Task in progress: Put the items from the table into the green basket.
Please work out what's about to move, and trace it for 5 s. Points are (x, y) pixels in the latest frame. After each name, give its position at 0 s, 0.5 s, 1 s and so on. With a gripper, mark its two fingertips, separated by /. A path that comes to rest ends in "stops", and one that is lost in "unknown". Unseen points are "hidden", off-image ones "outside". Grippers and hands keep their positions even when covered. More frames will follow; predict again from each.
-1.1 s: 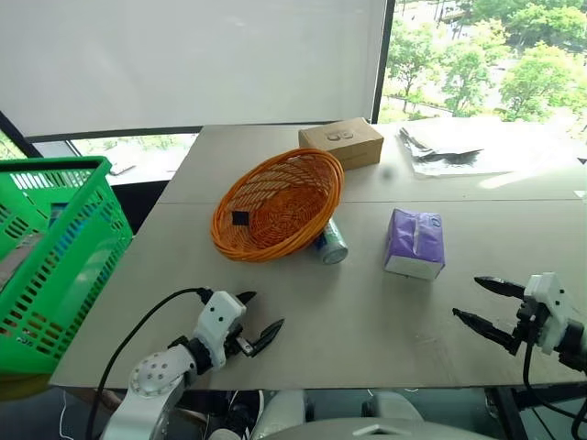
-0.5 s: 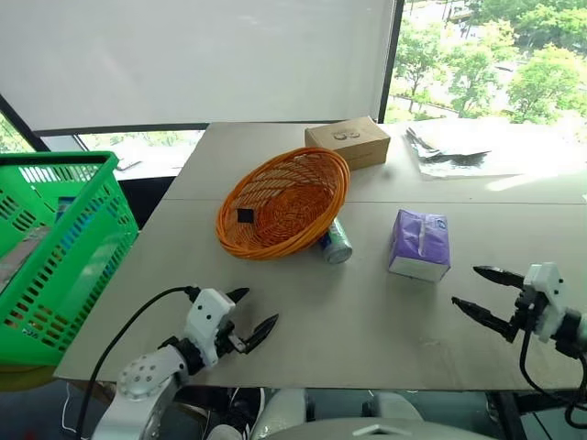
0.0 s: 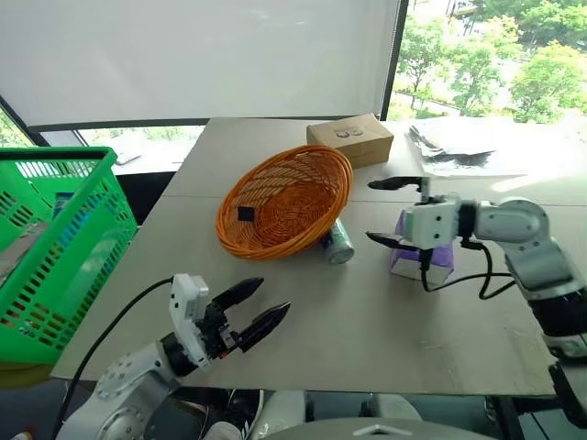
orange wicker basket: (285, 203) (312, 198) (333, 163) (421, 147) (510, 191) (493, 187) (486, 186) (480, 182) (472, 178) (522, 197) (530, 202)
green cylindrical can: (333, 232) (354, 233) (367, 233) (358, 231) (329, 232) (311, 236) (313, 235) (236, 183) (140, 119) hidden (19, 225)
purple tissue pack: (422, 246) (446, 259) (464, 266) (451, 258) (419, 245) (408, 242) (405, 242) (400, 240) (396, 237) (431, 249) (437, 253)
left gripper: (264, 279)/(291, 302) (227, 286)/(262, 300) (230, 259)/(267, 276) (272, 221)/(307, 238) (325, 199)/(358, 211) (293, 223)/(324, 229) (297, 227)/(328, 234) (220, 189)/(260, 193) (124, 142)/(172, 141) (0, 176)/(7, 171) (41, 178)/(68, 177)
right gripper: (368, 185)/(366, 233) (337, 204)/(345, 234) (351, 203)/(356, 211) (408, 181)/(403, 202) (462, 201)/(439, 240) (453, 235)/(428, 275) (467, 236)/(438, 272) (448, 213)/(422, 250) (419, 181)/(396, 221) (375, 157)/(359, 202) (379, 163)/(363, 207)

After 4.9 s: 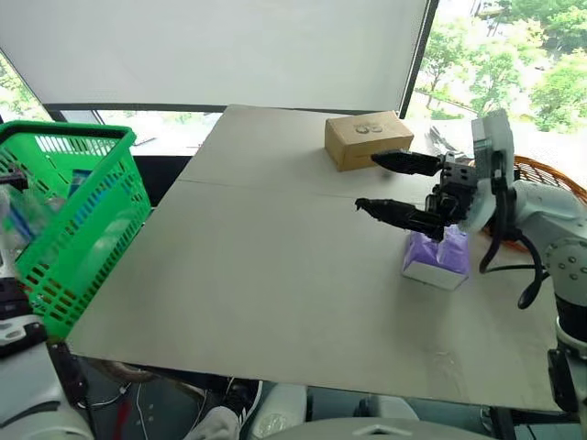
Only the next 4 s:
orange wicker basket: (530, 203) (530, 200) (486, 186) (464, 179) (463, 177) (501, 184) (522, 195) (529, 201) (526, 202)
green cylindrical can: (20, 218) (15, 252) hidden hidden hidden hidden hidden hidden hidden
purple tissue pack: (437, 253) (437, 251) (404, 241) (387, 231) (333, 202) (107, 102) (45, 158) (30, 223) (22, 251)
left gripper: (0, 181)/(22, 178) (207, 163)/(254, 174) (336, 207)/(374, 225) (364, 218)/(386, 241) (319, 199)/(330, 227) (92, 109)/(130, 141) (77, 132)/(120, 153) (126, 154)/(171, 160) (216, 199)/(251, 208)
right gripper: (371, 157)/(355, 202) (415, 190)/(394, 227) (481, 242)/(450, 272) (490, 243)/(455, 273) (463, 222)/(431, 256) (360, 172)/(341, 215) (367, 172)/(347, 210) (381, 179)/(359, 213) (408, 200)/(383, 225)

